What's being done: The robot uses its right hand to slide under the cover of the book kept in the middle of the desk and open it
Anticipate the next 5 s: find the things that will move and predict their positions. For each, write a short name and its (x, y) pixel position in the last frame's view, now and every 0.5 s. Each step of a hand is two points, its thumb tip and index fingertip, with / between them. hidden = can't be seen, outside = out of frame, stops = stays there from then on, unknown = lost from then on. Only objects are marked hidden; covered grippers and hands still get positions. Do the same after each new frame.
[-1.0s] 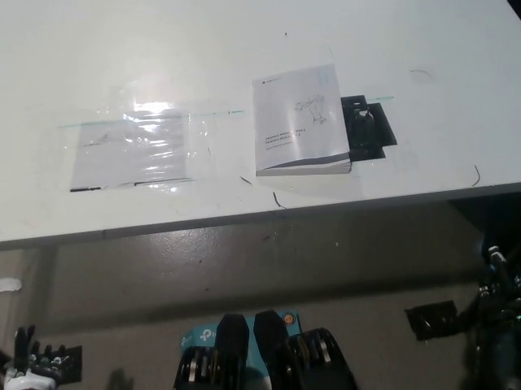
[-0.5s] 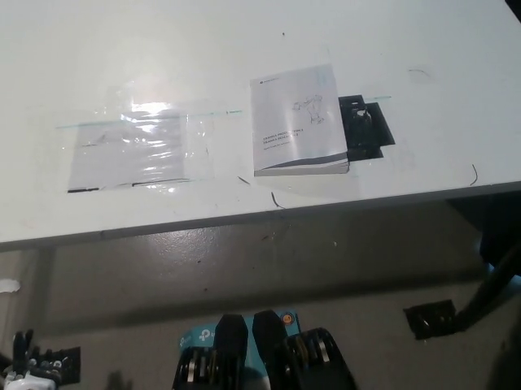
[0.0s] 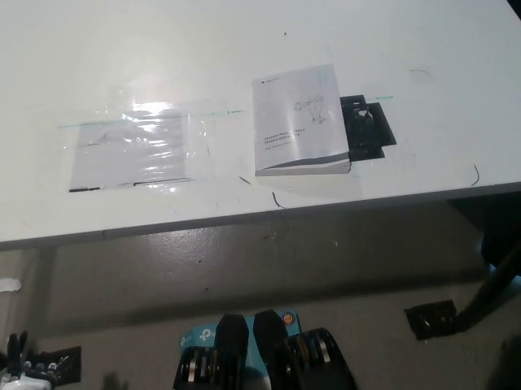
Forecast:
white paperback manual: (300, 121) (300, 121) (300, 121) (300, 121) (300, 121) (300, 121) (298, 119) (298, 118) (296, 113) (293, 110) (281, 110)
left robot hand: (13, 335)/(25, 331) (15, 332)/(27, 330) (12, 333)/(24, 330) (16, 336)/(28, 333) (15, 336)/(27, 334) (8, 339)/(20, 336) (10, 345)/(21, 343) (7, 350)/(19, 348) (4, 343)/(16, 340) stops
right robot hand: outside outside (435, 112)/(424, 150) (388, 123)/(380, 151) (364, 128)/(358, 158) (349, 132)/(343, 163) (328, 121)/(328, 156) (321, 114)/(326, 153) (269, 104)/(290, 145) (238, 111)/(262, 132) (215, 135)/(239, 123)

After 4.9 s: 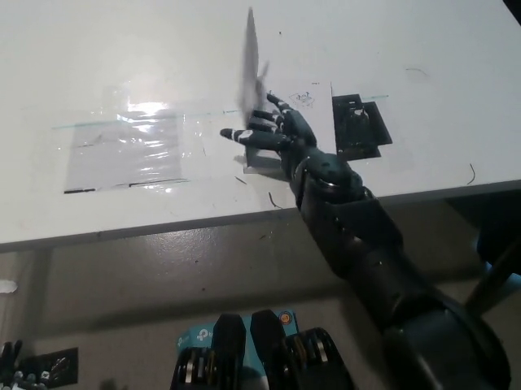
white paperback manual: (287, 110) (260, 111) (253, 112) stops
left robot hand: (8, 343)/(20, 340) (4, 336)/(16, 335) (6, 324)/(17, 323) (8, 319)/(20, 318) (8, 323)/(20, 322) (5, 339)/(18, 337) (2, 351)/(12, 351) outside outside outside outside
right robot hand: (221, 132)/(247, 126) (189, 144)/(204, 112) (184, 172)/(184, 126) (203, 192)/(200, 143) (207, 185)/(211, 139) (180, 133)/(201, 93) (236, 67)/(265, 38) (384, 64)/(405, 49) (483, 125)/(503, 119) (509, 192)/(513, 224) (471, 244)/(468, 282)

